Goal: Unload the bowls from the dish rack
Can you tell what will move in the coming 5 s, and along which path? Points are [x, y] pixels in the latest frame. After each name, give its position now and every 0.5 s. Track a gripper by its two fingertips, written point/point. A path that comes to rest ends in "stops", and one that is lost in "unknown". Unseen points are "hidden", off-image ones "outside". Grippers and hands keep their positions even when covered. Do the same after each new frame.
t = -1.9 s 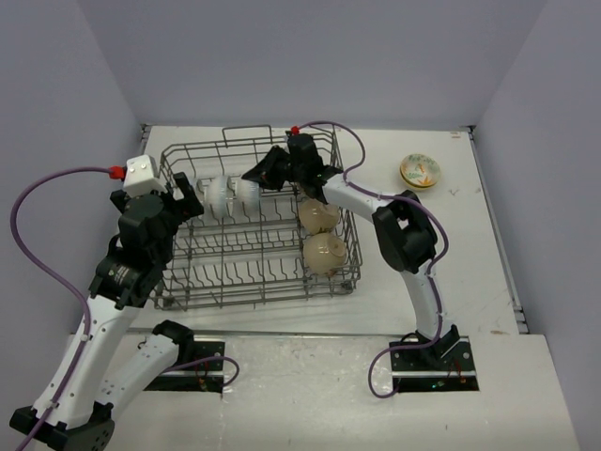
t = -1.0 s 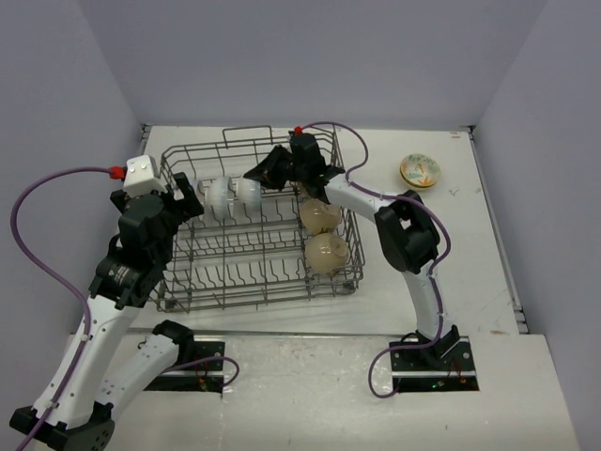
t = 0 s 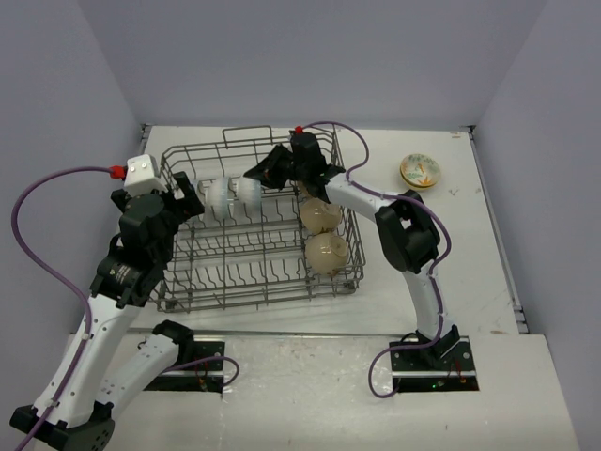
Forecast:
white bowl: [250, 195] [298, 151] [347, 108] [389, 116] [425, 165] [459, 212] [459, 219] stops
robot's left gripper: [152, 197]/[191, 186] [152, 197]/[191, 186] [152, 197]/[191, 186] [153, 197]/[192, 186] [157, 196]/[196, 186] [158, 196]/[197, 186] [157, 196]/[196, 186] [159, 197]/[198, 187] [146, 202]/[185, 188] [132, 204]/[171, 186] [133, 205]/[171, 188]
robot's right gripper: [245, 173]/[247, 176] [242, 84]/[242, 84] [299, 56]/[300, 56] [411, 99]/[411, 99] [446, 186]/[446, 186] [441, 206]/[442, 206] [439, 211]/[445, 213] [414, 171]/[438, 178] [280, 123]/[307, 123] [223, 174]/[244, 180] [216, 183]/[235, 188]

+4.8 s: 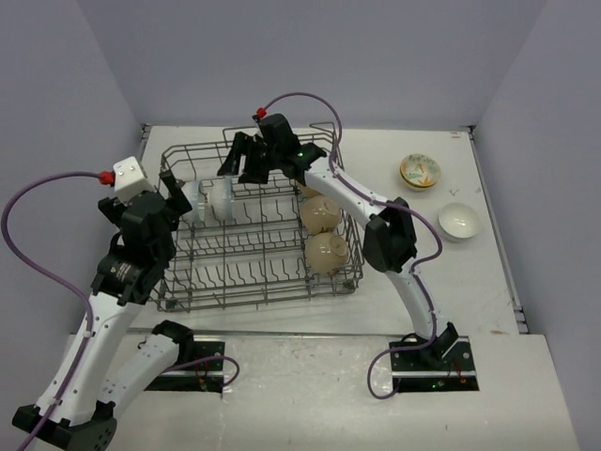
white bowl: [222, 199] [222, 199] [221, 199] [220, 200] [217, 202] [212, 192] [216, 168] [280, 131] [429, 117] [476, 190] [467, 207]
robot's right gripper: [219, 175]/[238, 181] [211, 190]/[228, 195] [213, 192]/[223, 196] [218, 194]/[220, 195] [215, 193]/[216, 194] [215, 188]/[216, 189] [213, 148]/[213, 149] [254, 128]/[254, 128] [440, 108]/[441, 108] [461, 178]/[461, 178] [452, 201]/[452, 201]

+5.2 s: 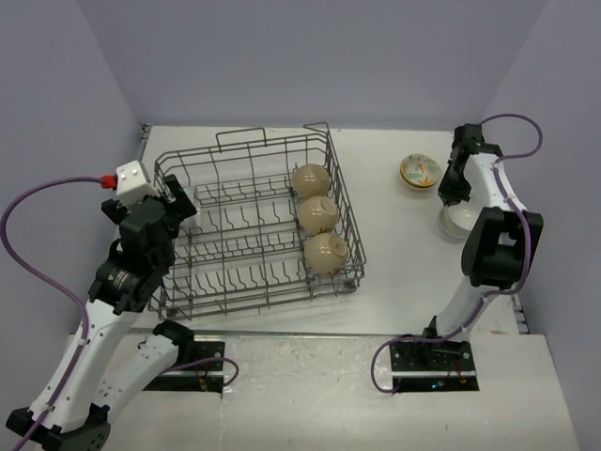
robot's left gripper: [140, 204]/[179, 189] [139, 205]/[177, 189] [139, 205]/[178, 189] [134, 208]/[173, 190] [119, 214]/[155, 191] [117, 214]/[154, 191] [125, 210]/[163, 189] [160, 178]/[198, 168] [168, 195]/[195, 201] [165, 197]/[187, 203] [177, 203]/[182, 204]
robot's right gripper: [448, 205]/[449, 205] [440, 209]/[448, 212] [432, 185]/[454, 191] [282, 145]/[316, 144] [180, 197]/[205, 195] [173, 191]/[195, 190] [182, 177]/[206, 172] [321, 94]/[357, 85] [348, 173]/[384, 166] stops

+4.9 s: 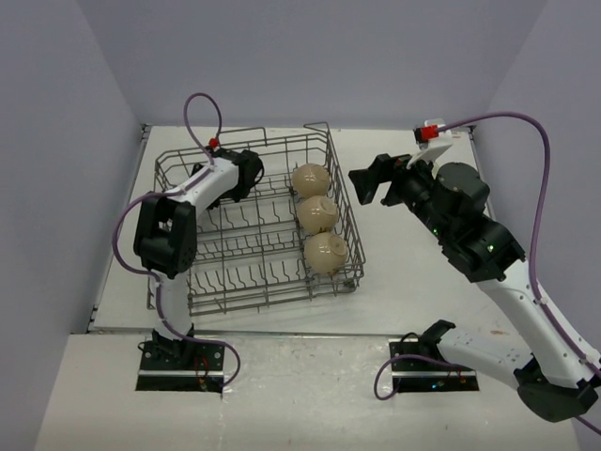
white bowl: [188, 207] hidden hidden [191, 194] [193, 189] [194, 186] [193, 195] [194, 195] [194, 190] [194, 171] [218, 151]
grey wire dish rack: [255, 224] [254, 222] [254, 219] [257, 216] [258, 214] [261, 213] [259, 217] [260, 219] stops
tan bowl: [311, 181] [311, 181] [314, 180] [320, 180] [322, 180] [325, 181] stops
robot's left gripper: [175, 203]/[182, 205] [178, 199]/[178, 199] [183, 188]/[183, 188] [190, 179]/[190, 180] [194, 173]/[195, 173] [197, 167]/[197, 168] [195, 176]/[195, 177] [198, 177]/[198, 177] [199, 176]/[200, 177] [188, 152]/[188, 153] [182, 129]/[183, 129]

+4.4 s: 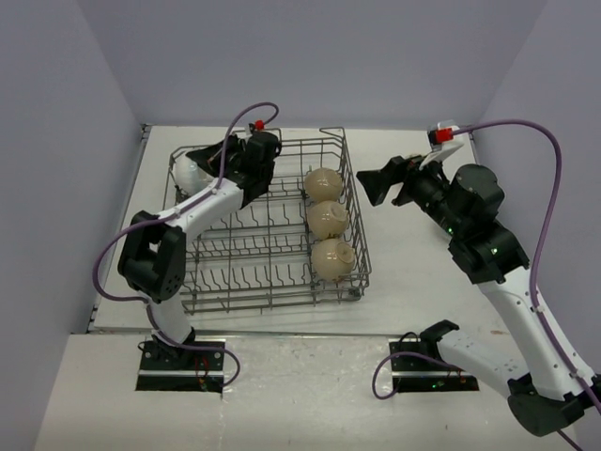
white bowl: [191, 174] [215, 154] [239, 134] [253, 134] [263, 136] [272, 139] [281, 143] [308, 139] [344, 137] [416, 151] [467, 195]
robot's left gripper: [188, 154]/[188, 155] [182, 131]/[182, 131] [219, 120]/[220, 120] [221, 125]/[222, 125] [232, 129]/[232, 129] [247, 135]/[248, 135] [252, 139]/[252, 139] [228, 130]/[274, 137] [239, 114]/[290, 126] [164, 131]/[209, 129] [183, 190]/[222, 191]
robot's right gripper: [359, 172]/[391, 163] [352, 174]/[381, 164] [344, 144]/[372, 139] [331, 149]/[354, 146] [301, 155]/[321, 147] [288, 143]/[305, 136] [287, 149]/[287, 149] [311, 147]/[312, 147] [360, 138]/[361, 138] [442, 164]/[443, 164] [483, 213]/[484, 213]

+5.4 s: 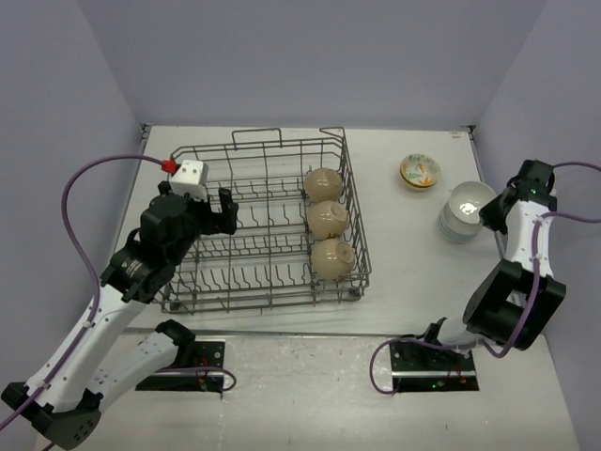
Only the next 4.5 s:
white bowl: [471, 204] [469, 206] [466, 210] [463, 215] stops
robot's left gripper: [198, 200]/[236, 205] [202, 202]/[239, 208] [202, 203]/[239, 210] [202, 203]/[239, 210] [210, 204]/[246, 211] [276, 182]/[304, 180] [292, 189]/[318, 181] [301, 189]/[325, 180] [308, 188]/[329, 179] [314, 185]/[330, 177]
robot's right gripper: [484, 222]/[485, 223] [482, 223]/[482, 224] [478, 230]/[479, 231] [473, 224]/[484, 237] [457, 183]/[482, 206] [409, 152]/[441, 170] [404, 158]/[434, 168] [403, 166]/[431, 170] stops

